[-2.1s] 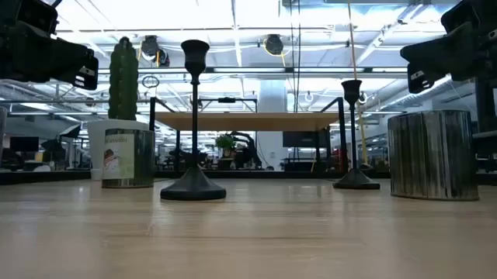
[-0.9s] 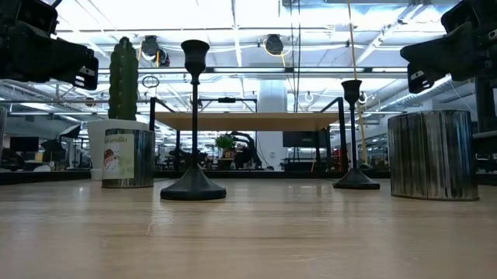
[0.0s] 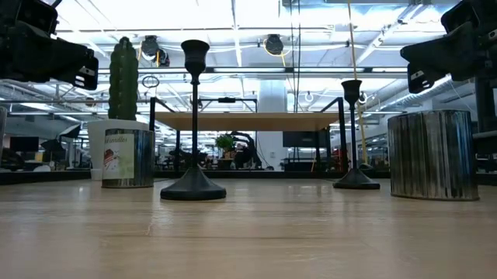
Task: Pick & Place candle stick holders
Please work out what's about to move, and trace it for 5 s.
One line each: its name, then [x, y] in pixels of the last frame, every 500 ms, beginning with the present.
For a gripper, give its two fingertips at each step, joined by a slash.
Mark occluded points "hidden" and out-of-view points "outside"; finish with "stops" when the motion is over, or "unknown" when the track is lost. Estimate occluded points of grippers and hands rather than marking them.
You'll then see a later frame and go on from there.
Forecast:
robot's left gripper: [95, 47]/[89, 44] [95, 47]/[89, 44] [95, 47]/[89, 44] [95, 47]/[89, 44] [95, 47]/[89, 44] [95, 47]/[89, 44] [101, 41]/[95, 38] [113, 40]/[110, 37] [115, 28]/[112, 25] [133, 42]/[125, 35] [139, 52]/[131, 43]
robot's right gripper: [405, 57]/[404, 57] [405, 57]/[404, 57] [405, 57]/[404, 57] [405, 57]/[404, 57] [405, 57]/[404, 57] [404, 54]/[404, 54] [388, 53]/[388, 53] [384, 48]/[384, 49] [378, 74]/[371, 84] [367, 111]/[365, 120] [354, 124]/[354, 131]

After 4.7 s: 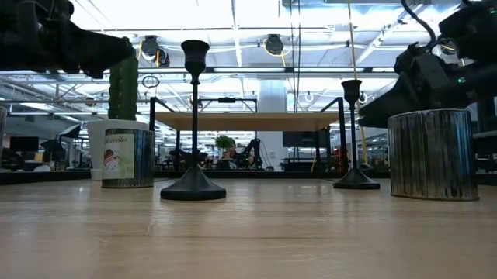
black candlestick holder: [355, 135] [355, 135] [325, 89] [296, 43] [297, 64] [298, 85] [297, 91] stops
black candlestick holder: [194, 120] [194, 120] [194, 120] [194, 120] [194, 120] [194, 120] [194, 120] [194, 120] [194, 120] [194, 120] [196, 108]
robot's left gripper: [137, 47]/[129, 38] [139, 50]/[132, 41] [140, 51]/[132, 41] [140, 50]/[132, 40] [140, 51]/[132, 39] [140, 51]/[132, 40] [138, 54]/[128, 42] [127, 45]/[108, 28] [160, 55]/[145, 39] [200, 103]/[191, 91] [218, 95]/[213, 91]
robot's right gripper: [362, 118]/[362, 126] [348, 128]/[348, 134] [342, 121]/[342, 122] [290, 38]/[290, 38] [293, 64]/[293, 64] [292, 88]/[292, 88] [292, 90]/[293, 90] [292, 80]/[297, 82] [307, 65]/[311, 70] [309, 45]/[309, 53] [308, 37]/[307, 46]

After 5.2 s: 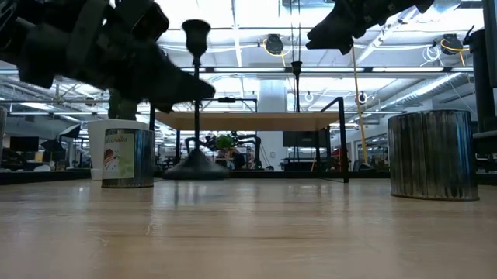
black candlestick holder: [196, 100] [211, 48] [201, 66] [190, 82] [190, 88] stops
robot's left gripper: [223, 74]/[222, 73] [226, 24]/[227, 24] [202, 64]/[202, 63] [192, 78]/[193, 78] [195, 90]/[196, 90] [196, 91]/[198, 90] [196, 91]/[204, 88] [195, 75]/[204, 73] [194, 55]/[203, 51] [192, 39]/[201, 34] [185, 13]/[191, 5]
robot's right gripper: [308, 37]/[307, 46] [308, 37]/[307, 46] [305, 44]/[304, 52] [303, 44]/[302, 52] [326, 12]/[313, 25] outside outside outside outside outside outside

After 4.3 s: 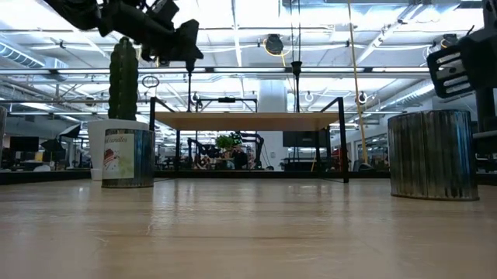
black candlestick holder: hidden hidden hidden [363, 5] [323, 34] [283, 63] [252, 88] stops
robot's left gripper: [195, 56]/[204, 53] [186, 19]/[193, 12] [184, 6]/outside [185, 7]/outside [184, 5]/outside [184, 5]/outside [184, 7]/outside [184, 8]/[187, 1] [183, 17]/[186, 10] stops
robot's right gripper: outside outside outside outside [238, 25]/[238, 25] [230, 74]/[230, 74] [237, 85]/[237, 85] [230, 84]/[235, 86] [239, 95]/[246, 95] [245, 104]/[246, 104] [239, 86]/[239, 86]

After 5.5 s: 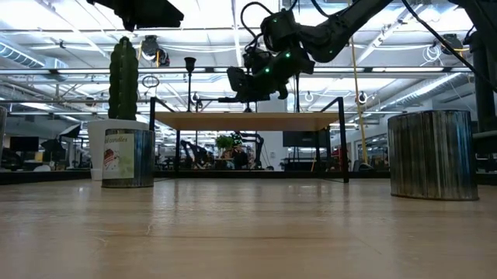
black candlestick holder: [248, 87] [247, 79] [245, 71] [245, 77] [244, 85] stops
labelled metal candle tin: [128, 158] [128, 158] [128, 158] [128, 158] [128, 158] [128, 158] [128, 158] [126, 157] [142, 125] [182, 73] [177, 92]
robot's left gripper: [182, 20]/[185, 13] [181, 25]/[184, 18] [181, 25]/[184, 18] [181, 24]/[184, 17] [182, 23]/[185, 15] [171, 47]/[171, 42] [123, 105]/[114, 102] [126, 135]/[115, 140] [134, 127]/[134, 127] [190, 38]/[190, 38] [191, 77]/[191, 77]
robot's right gripper: [237, 100]/[242, 101] [239, 105]/[243, 105] [238, 87]/[238, 87] [241, 96]/[241, 96] [239, 106]/[239, 106] [234, 103]/[240, 104] [243, 96]/[253, 96] [252, 88]/[260, 88] [262, 85]/[268, 85] [267, 62]/[272, 64] [267, 62]/[271, 63]

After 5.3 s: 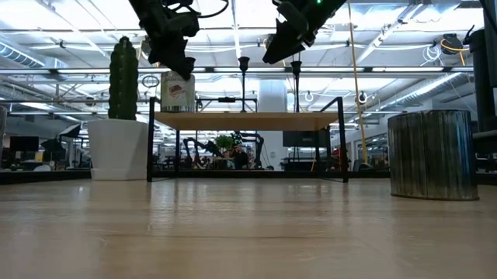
labelled metal candle tin: [2, 147] [2, 147] [2, 147] [2, 147] [2, 147] [2, 147] [13, 134] [71, 108] [174, 96] [240, 90] [247, 92]
robot's left gripper: [191, 79]/[191, 79] [191, 81]/[193, 79] [177, 45]/[177, 41] [68, 47]/[58, 35] outside outside outside [123, 19]/[123, 19] [243, 35]/[243, 35] [246, 79]/[246, 79] [243, 80]/[243, 80]
robot's right gripper: [267, 62]/[271, 63] [267, 62]/[271, 63] [264, 57]/[267, 61] [271, 76]/[271, 80] [274, 90]/[274, 94] [264, 80]/[265, 84] [264, 80]/[265, 84] [284, 87]/[284, 92] [341, 107]/[337, 114] [344, 95]/[336, 102] [343, 93]/[335, 99]

